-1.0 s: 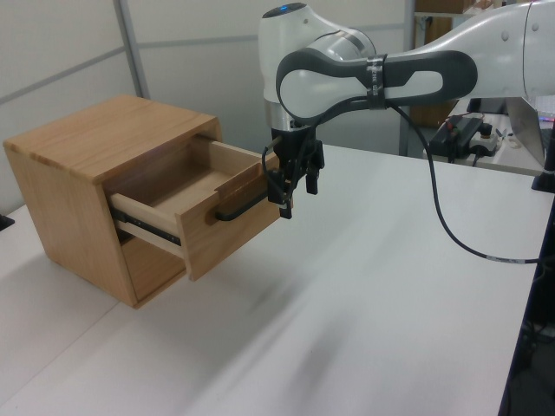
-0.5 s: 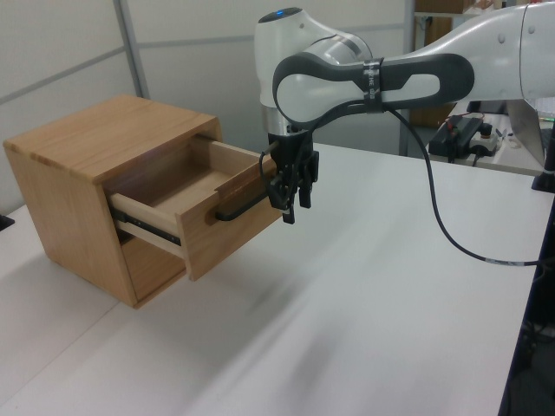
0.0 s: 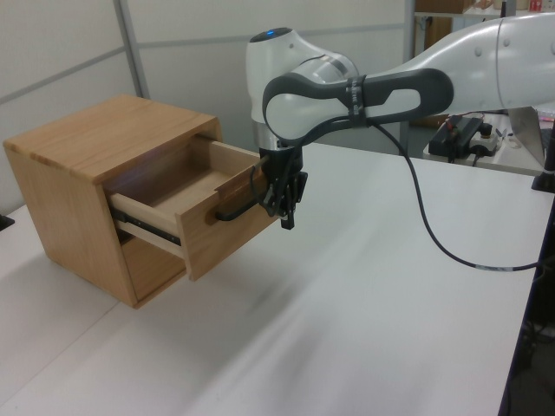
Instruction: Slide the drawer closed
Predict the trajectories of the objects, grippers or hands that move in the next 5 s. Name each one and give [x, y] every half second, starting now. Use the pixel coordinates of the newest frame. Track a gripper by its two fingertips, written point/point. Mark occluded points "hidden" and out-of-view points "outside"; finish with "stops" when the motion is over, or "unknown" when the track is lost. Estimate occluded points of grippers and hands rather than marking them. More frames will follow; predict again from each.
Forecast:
wooden drawer with black handle: [201, 199] [194, 196] [180, 190] [164, 183] [150, 178] stops
black robot gripper: [286, 227]/[290, 224] [261, 219]/[266, 217] [233, 201]/[238, 199] [206, 185]/[210, 183] [186, 180]/[190, 178] [177, 180]/[181, 178] [192, 202]/[196, 199] [223, 224]/[228, 221] [268, 205]/[272, 203] [302, 191]/[310, 185] [312, 194]/[335, 172]

